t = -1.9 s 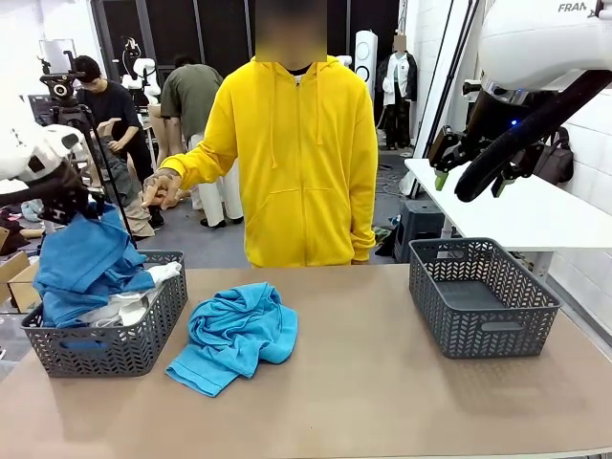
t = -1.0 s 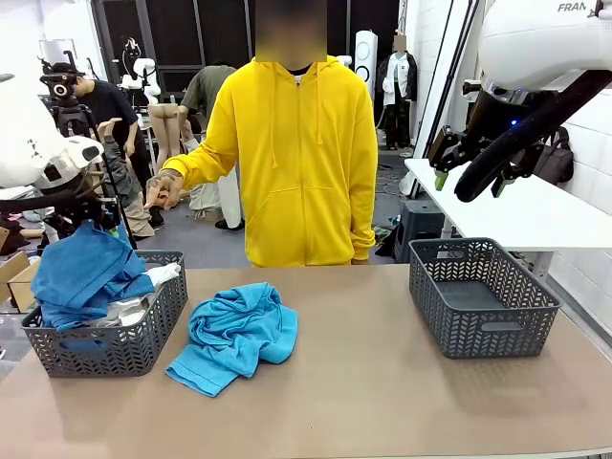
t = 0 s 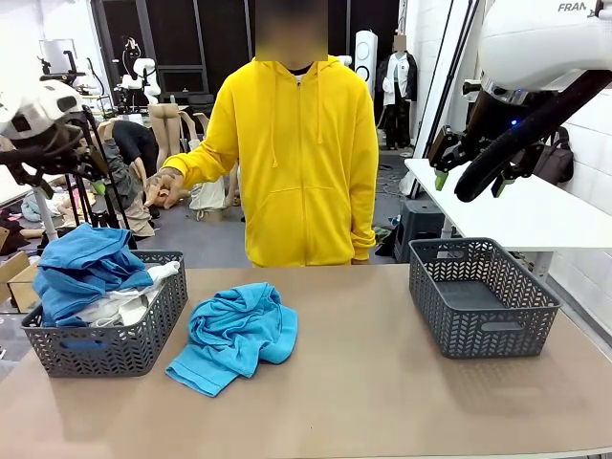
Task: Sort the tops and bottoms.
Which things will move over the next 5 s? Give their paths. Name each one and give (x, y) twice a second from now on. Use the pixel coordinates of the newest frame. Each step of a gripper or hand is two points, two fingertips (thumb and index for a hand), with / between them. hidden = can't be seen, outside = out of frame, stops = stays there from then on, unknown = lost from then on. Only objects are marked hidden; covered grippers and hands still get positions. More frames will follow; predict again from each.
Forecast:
hand on the left: (165, 208)/(145, 208) (169, 208)/(148, 210) (202, 237)/(189, 246) (230, 259)/(224, 270) (250, 268)/(244, 276) stops
robot's left gripper: (101, 193)/(55, 197) (82, 185)/(34, 190) (84, 184)/(37, 188) (84, 183)/(36, 188) outside outside outside stops
robot's right gripper: (494, 195)/(441, 188) (494, 195)/(441, 188) (494, 195)/(441, 188) (491, 193)/(438, 186) (348, 184)/(310, 183) (295, 230)/(261, 236) (291, 276)/(257, 284) (291, 271)/(257, 279) (273, 292)/(239, 299) (274, 306)/(241, 316) (269, 308)/(240, 316)

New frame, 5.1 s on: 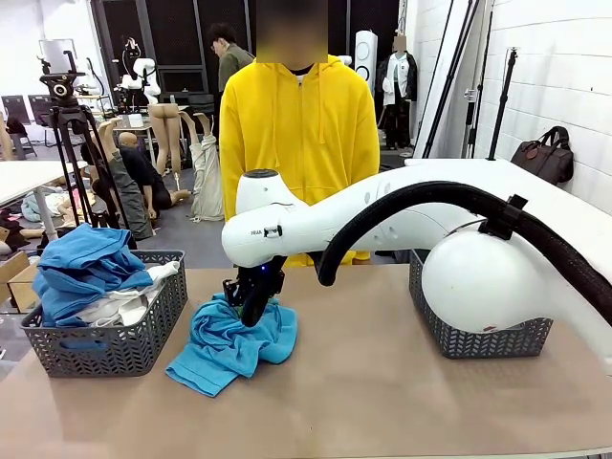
turquoise shirt: (234, 339) (232, 339) (236, 332) (246, 301) (243, 254) (242, 245) (242, 247) (242, 248) (242, 248) (227, 237) (190, 233)
hand on the left: (250, 268)/(244, 275) (251, 268)/(245, 275) (251, 268)/(246, 275) (251, 268)/(246, 275) (249, 266)/(243, 274) (212, 239)/(201, 242) (166, 206)/(148, 204) (154, 199)/(132, 195) (155, 202)/(134, 199) (164, 204)/(143, 202) (168, 205)/(148, 203)
robot's right gripper: (266, 309)/(241, 315) (251, 310)/(243, 312) (251, 293)/(245, 294) (254, 231)/(247, 232) (247, 180)/(240, 182) (249, 172)/(241, 174) (248, 172)/(240, 175) (248, 172)/(240, 175) (248, 172)/(240, 175) (245, 171)/(237, 173) (196, 123)/(187, 121)

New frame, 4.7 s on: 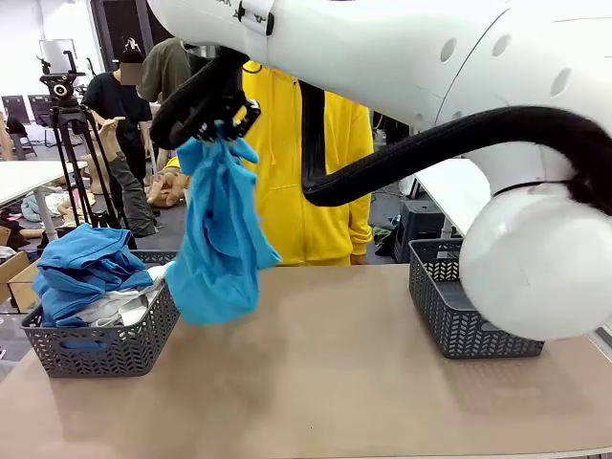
dark blue garment: (86, 275) (86, 275) (86, 275) (84, 278) (82, 280) (81, 282) stops
turquoise shirt: (219, 231) (171, 234) (122, 236) (125, 262) (127, 283) (130, 293) (131, 295) (131, 292) (127, 289) (124, 294) (126, 294)
robot's right gripper: (229, 159)/(220, 159) (170, 114)/(161, 111) (139, 175)/(131, 172) (140, 238)/(132, 236) (124, 297)/(116, 295) (134, 327)/(127, 325) (133, 323)/(125, 321) (128, 314)/(120, 312) (101, 269)/(92, 267) (98, 293)/(90, 291) (104, 288)/(96, 286)

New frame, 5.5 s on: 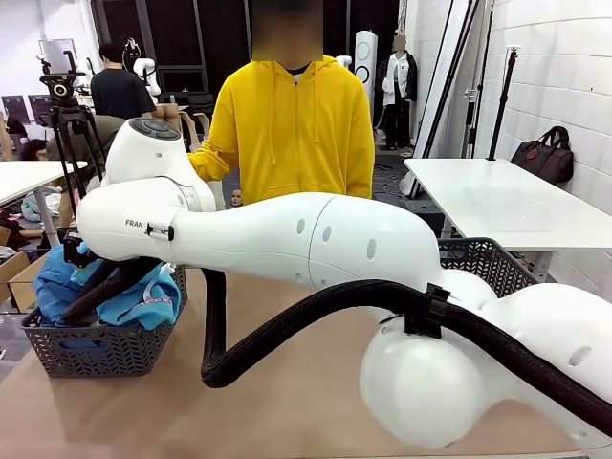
turquoise shirt: (128, 295) (129, 290) (132, 286) (142, 292) (157, 310) stops
hand on the left: (170, 206)/(151, 205) (170, 206)/(151, 205) (171, 206)/(151, 205) (172, 206)/(151, 205) (171, 206)/(150, 205) (170, 206)/(149, 205) (177, 209)/(160, 212) (199, 225)/(187, 233) (248, 268)/(241, 274) stops
robot's left gripper: outside outside outside outside outside outside outside outside (20, 192)/outside (134, 216)/(89, 226) (152, 232)/(108, 234)
robot's right gripper: (117, 285)/(85, 278) (119, 280)/(66, 271) (131, 261)/(73, 254) (150, 246)/(95, 241) (180, 236)/(126, 235) (262, 187)/(211, 187) (336, 152)/(284, 155) (330, 156)/(278, 159) (347, 145)/(295, 148) (410, 94)/(353, 94) (394, 117)/(343, 110)

